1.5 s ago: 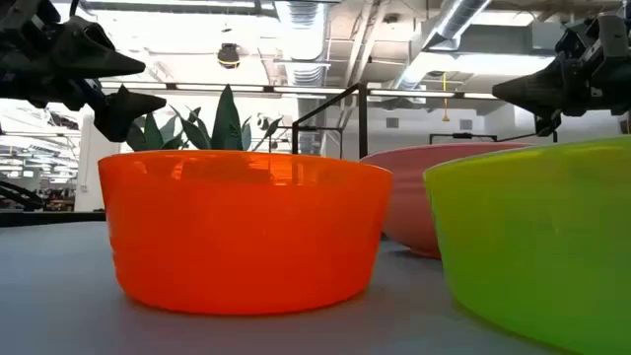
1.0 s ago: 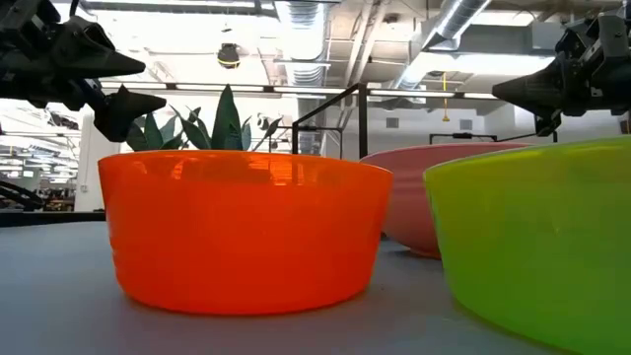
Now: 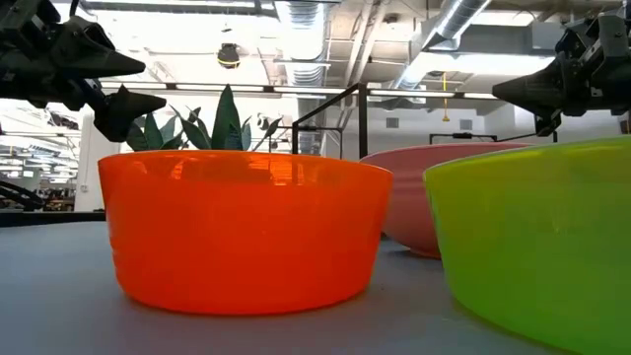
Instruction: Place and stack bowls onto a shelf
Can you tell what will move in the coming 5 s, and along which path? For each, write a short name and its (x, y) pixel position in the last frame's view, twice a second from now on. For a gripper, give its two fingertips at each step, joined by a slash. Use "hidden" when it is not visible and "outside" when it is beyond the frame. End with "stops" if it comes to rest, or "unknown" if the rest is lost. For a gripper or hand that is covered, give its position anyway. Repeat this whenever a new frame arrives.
robot's left gripper: (161, 102)/(143, 70) (166, 105)/(157, 74) (168, 103)/(166, 65) (162, 34)/outside (186, 9)/outside outside outside outside outside outside (197, 32)/outside
robot's right gripper: (492, 95)/(491, 96) (492, 95)/(491, 96) (492, 95)/(491, 96) (492, 95)/(491, 96) (491, 91)/(491, 93) outside (531, 30)/(532, 36) (577, 98)/(579, 104) (588, 155)/(565, 155) (557, 167)/(544, 169) (556, 172)/(546, 176)

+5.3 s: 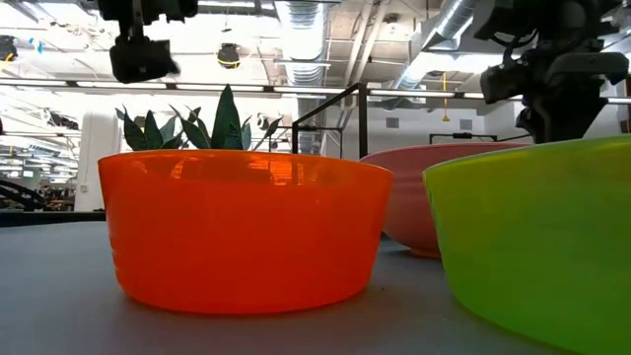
yellow bowl: hidden hidden hidden hidden hidden hidden hidden hidden hidden (305, 45) (390, 41)
robot's left gripper: (174, 77)/(178, 32) (175, 85)/(180, 42) (188, 61)/(195, 12) outside outside outside outside outside outside outside outside
robot's right gripper: (553, 169)/(544, 175) (469, 86)/(465, 103) outside (242, 8)/(249, 31) (254, 156)/(263, 160) (254, 190)/(262, 189) (254, 198)/(261, 197) (270, 209)/(271, 209) (273, 159)/(273, 159) (314, 24)/(314, 25) (413, 54)/(414, 54)

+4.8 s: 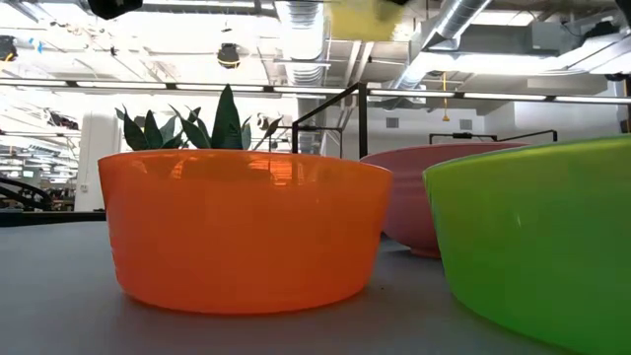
yellow bowl: (368, 16) (424, 78) (462, 131) (468, 155) hidden hidden hidden hidden hidden hidden hidden
robot's left gripper: outside outside outside (153, 2)/outside (152, 10)/outside (147, 14)/outside (147, 14)/outside (148, 14)/outside (147, 14)/outside (144, 19)/outside (142, 22)/outside
robot's right gripper: (389, 30)/(389, 31) (460, 92)/(460, 92) (509, 140)/(510, 140) (508, 165)/(509, 165) (510, 185)/(513, 185) (504, 186)/(515, 187) (475, 141)/(502, 150) (388, 1)/(397, 35) outside outside/(288, 15) (243, 75)/(262, 101)

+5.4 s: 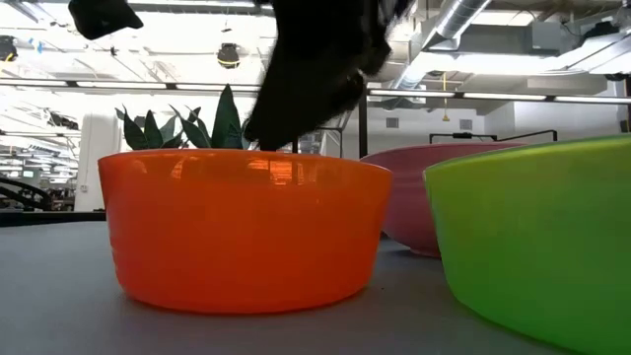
orange bowl: (245, 231) (245, 231) (238, 173) (222, 29) (353, 0) (439, 58) (461, 98) (472, 128) (472, 150) hidden hidden
robot's left gripper: (140, 25)/outside (139, 26)/outside (140, 28)/outside (139, 30)/outside (141, 35)/outside (144, 43)/(142, 7) (144, 45)/(143, 11) (140, 49)/(140, 16) (142, 50)/(143, 18) stops
robot's right gripper: (254, 137)/(269, 151) (255, 208)/(270, 207) (280, 221)/(284, 220) (227, 54)/(228, 56) outside (483, 70)/(484, 71) (500, 134)/(501, 134) (513, 142)/(514, 142) (503, 158)/(504, 158) (501, 172)/(505, 172) (490, 169)/(507, 172)

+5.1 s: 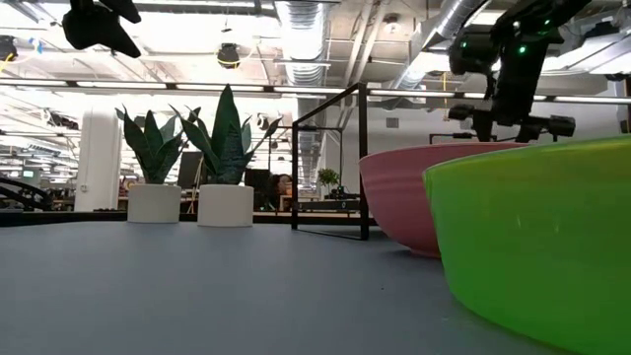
robot's right gripper: (484, 162)/(504, 167) (455, 83)/(472, 103) outside outside outside outside outside outside outside outside (495, 84)/(496, 84)

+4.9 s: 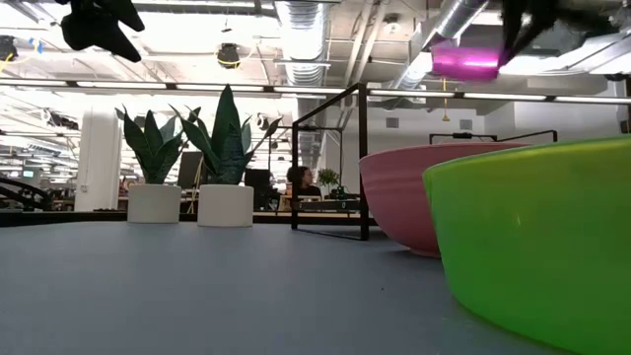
purple bowl: (466, 63) (466, 118) (467, 141) (467, 152) (467, 157) stops
robot's right gripper: (500, 70)/(501, 70) (498, 122)/(499, 122) (496, 144)/(497, 144) (496, 160)/(497, 161) (492, 159)/(496, 161) (481, 155)/(495, 160) (474, 150)/(497, 158) (475, 135)/(498, 145) (409, 38)/(421, 66) outside outside

